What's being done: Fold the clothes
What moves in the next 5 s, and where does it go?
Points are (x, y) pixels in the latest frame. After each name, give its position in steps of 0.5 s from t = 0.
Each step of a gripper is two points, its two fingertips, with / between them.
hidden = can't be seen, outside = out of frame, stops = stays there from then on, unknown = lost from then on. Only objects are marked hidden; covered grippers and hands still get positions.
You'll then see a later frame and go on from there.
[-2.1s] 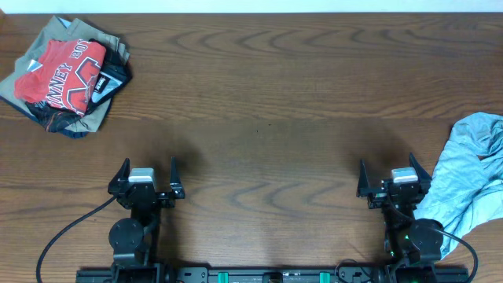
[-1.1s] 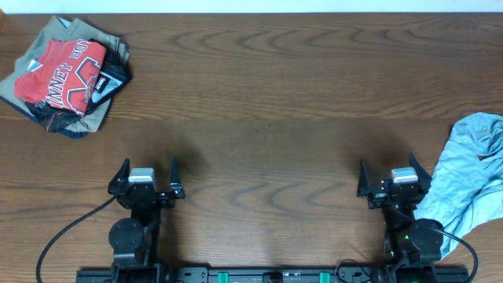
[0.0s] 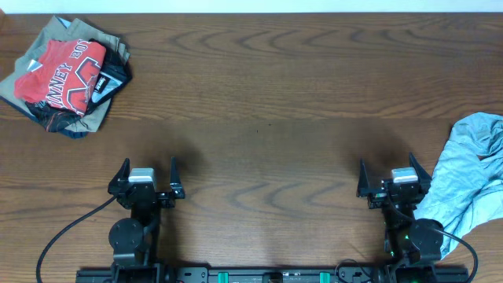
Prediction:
light blue t-shirt: (476, 178) (476, 178) (476, 178) (476, 178) (476, 178) (474, 180) (471, 181) (466, 180) (442, 153) (418, 132) (409, 124)
robot's left gripper: (130, 162)/(172, 161) (130, 162)/(172, 161) (130, 162)/(172, 161) (142, 162)/(180, 163) (156, 162)/(191, 161) (158, 160)/(193, 156) (159, 157)/(194, 152) (158, 147)/(193, 143) (156, 133)/(192, 130) (157, 124)/(192, 121) (165, 107)/(197, 101)
robot's right gripper: (362, 160)/(407, 154) (362, 160)/(407, 154) (362, 160)/(406, 155) (364, 161)/(408, 160) (375, 165)/(420, 167) (382, 150)/(424, 159) (424, 166)/(454, 185) (439, 173)/(440, 173) (378, 103)/(378, 103) (334, 96)/(367, 91) (384, 111)/(419, 119)

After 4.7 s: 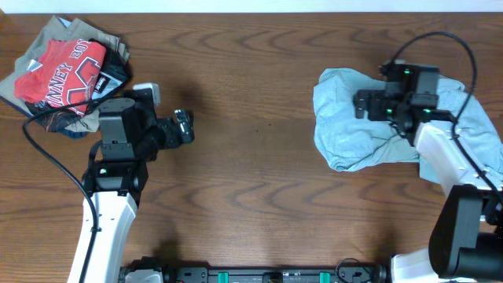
light blue t-shirt: (409, 124) (409, 124) (409, 124) (409, 124) (409, 124) (409, 124) (409, 124) (365, 128) (365, 128) (366, 128) (360, 127)
robot's left gripper: (155, 113)/(190, 109) (192, 109)/(222, 105) (259, 118)/(286, 124) (290, 134)/(316, 138) (289, 134)/(313, 131) (238, 121)/(258, 108) (220, 127)/(240, 113) (219, 127)/(240, 116) (236, 132)/(257, 127) (265, 131)/(292, 140) (259, 125)/(259, 125)
robot's right gripper: (358, 100)/(393, 101) (386, 115)/(421, 123) (382, 116)/(415, 125) (381, 118)/(415, 126) (353, 117)/(384, 120) (314, 129)/(344, 123) (315, 132)/(315, 132) (244, 146)/(268, 135) (318, 108)/(351, 108) (371, 118)/(407, 128) (378, 130)/(416, 138)

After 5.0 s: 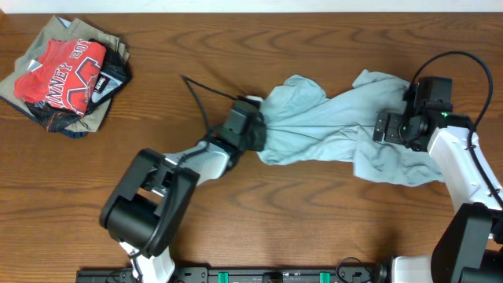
light blue t-shirt: (360, 127) (280, 120) (278, 119) (278, 119) (278, 119) (278, 119) (278, 120) (276, 123) (286, 118) (297, 114) (305, 115)
robot's left gripper: (259, 125)/(259, 125) (178, 101)/(205, 91) (261, 131)/(288, 133) (277, 146)/(296, 151) (263, 152)/(263, 152) (269, 151)/(287, 155) (257, 157)/(257, 157) (212, 147)/(213, 147) (206, 153)/(207, 152) (207, 145)/(208, 145) (206, 145)/(207, 144)
robot's right gripper: (378, 130)/(416, 138) (380, 121)/(418, 131) (378, 121)/(415, 131) (377, 122)/(414, 131) (382, 123)/(409, 130) (380, 122)/(411, 131) (380, 125)/(407, 132) (347, 142)/(370, 147) (359, 134)/(359, 134) (398, 87)/(420, 93) (384, 113)/(406, 119)

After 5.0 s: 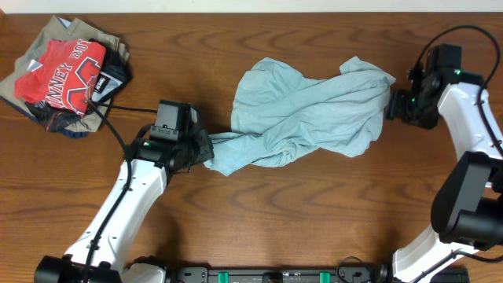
light blue t-shirt: (305, 115) (306, 115) (310, 114) (314, 117) (317, 119) stops
robot's right gripper: (385, 113)/(407, 120) (362, 113)/(377, 117) (382, 119)/(382, 119) (424, 86)/(453, 93) (419, 141)/(448, 154) (407, 140)/(431, 153) (393, 124)/(419, 134) (397, 113)/(425, 121) (390, 120)/(413, 127) (395, 134)/(395, 134) (420, 98)/(426, 101)

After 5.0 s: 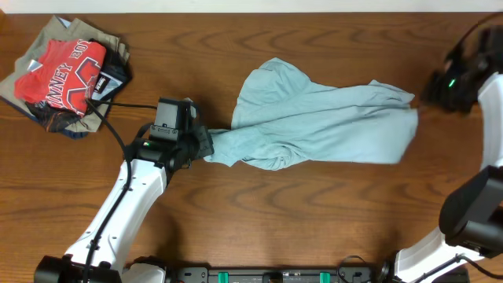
light blue t-shirt: (316, 120) (314, 120) (314, 120) (315, 121) (321, 124) (321, 125) (321, 125) (321, 125) (321, 122) (324, 117) (333, 117)
robot's left gripper: (205, 138)/(206, 138) (205, 138)/(206, 137) (205, 137)/(206, 137) (205, 137)/(206, 137) (205, 137)/(206, 137) (205, 137)/(206, 137) (205, 137)/(206, 137) (205, 137)/(206, 137) (206, 127)/(207, 127) (209, 50)/(210, 50) (268, 102)/(268, 101)
robot's right gripper: (422, 89)/(432, 93) (411, 115)/(437, 127) (395, 141)/(417, 152) (394, 159)/(394, 159) (442, 138)/(463, 148) (426, 155)/(450, 168) (427, 151)/(447, 167) (422, 164)/(422, 164) (442, 147)/(442, 147) (473, 96)/(473, 96) (482, 105)/(482, 105)

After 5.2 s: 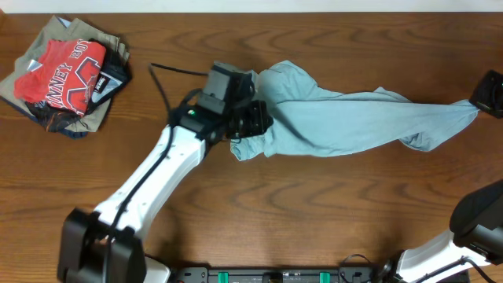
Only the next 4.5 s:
light blue t-shirt: (336, 117) (334, 118) (332, 119) (332, 119) (332, 119) (332, 116) (333, 112) (331, 110) (324, 78) (318, 50)
robot's left gripper: (273, 121)/(273, 120) (273, 129)/(277, 128) (254, 130)/(268, 128) (250, 126)/(267, 126) (258, 129)/(271, 129) (271, 135)/(272, 135) (244, 94)/(245, 94) (249, 90)/(250, 90) (192, 11)/(193, 11) outside
robot's right gripper: (483, 105)/(483, 105) (485, 106)/(485, 106) (485, 106)/(485, 106) (485, 106)/(485, 106) (485, 106)/(485, 106) (485, 106)/(485, 106) (486, 106)/(486, 106) (486, 105)/(486, 105) (501, 60)/(501, 60) outside

